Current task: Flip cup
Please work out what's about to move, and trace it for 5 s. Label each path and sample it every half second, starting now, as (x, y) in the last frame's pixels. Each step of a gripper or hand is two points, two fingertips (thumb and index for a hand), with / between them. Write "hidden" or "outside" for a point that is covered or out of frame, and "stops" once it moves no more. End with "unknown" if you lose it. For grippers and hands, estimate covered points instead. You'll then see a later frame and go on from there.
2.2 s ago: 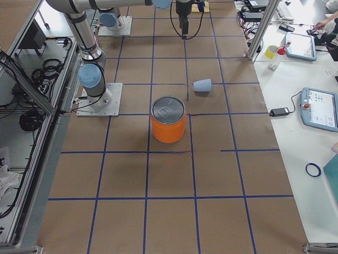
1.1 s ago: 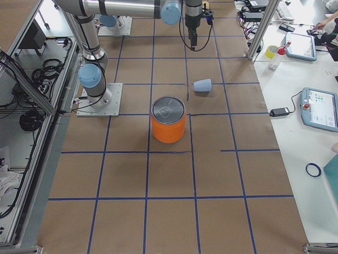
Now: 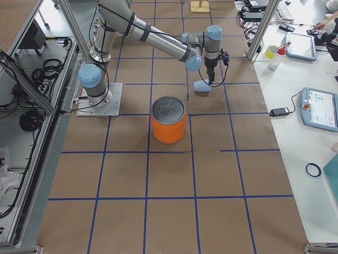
light blue cup: (202, 86) (202, 86) (202, 86) (202, 86) (202, 83) (203, 70) (201, 58) (195, 48) (193, 48) (190, 49) (190, 49)
human hand: (316, 26)/(316, 29) (316, 26)/(316, 29) (316, 26)/(316, 29) (316, 26)/(316, 29) (317, 26)/(316, 29) (318, 27)/(319, 29) (321, 24)/(322, 27) (326, 16)/(325, 17) stops
robot's right gripper: (209, 74)/(210, 84) (208, 79)/(210, 89) (207, 82)/(210, 91) (206, 84)/(208, 93) (206, 82)/(209, 90) (207, 68)/(212, 75) (202, 52)/(209, 58) (194, 45)/(203, 48) (187, 45)/(197, 45) (185, 48)/(195, 46) (185, 49)/(195, 47)

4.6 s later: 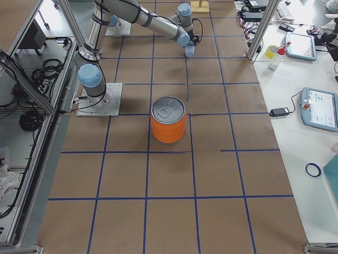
human hand: (326, 15)/(325, 16) (326, 15)/(325, 16) (326, 15)/(325, 16) (324, 18)/(323, 19) (316, 27)/(316, 29) stops
robot's left gripper: outside outside outside outside outside outside (192, 8)/(194, 11) (195, 26)/(197, 29) (193, 38)/(194, 41) (191, 42)/(193, 44) (192, 44)/(193, 45)
robot's right gripper: (185, 48)/(195, 47) (185, 49)/(195, 47) (184, 49)/(196, 47) (186, 45)/(198, 43) (188, 41)/(201, 40) (192, 40)/(205, 43) (190, 36)/(202, 43) (188, 35)/(194, 45) (187, 34)/(191, 44) stops

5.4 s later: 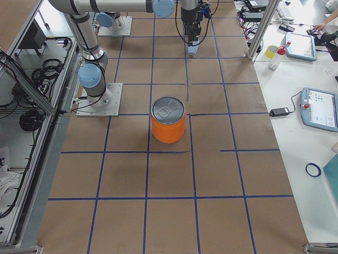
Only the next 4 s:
light blue cup: (193, 47) (198, 37) (203, 25) (201, 23) (199, 21) stops
robot's left gripper: (196, 41)/(197, 41) (201, 34)/(201, 34) (206, 21)/(206, 22) (205, 17)/(206, 18) (203, 20)/(203, 20) (202, 18)/(202, 21) (198, 6)/(200, 13) outside/(191, 2) outside

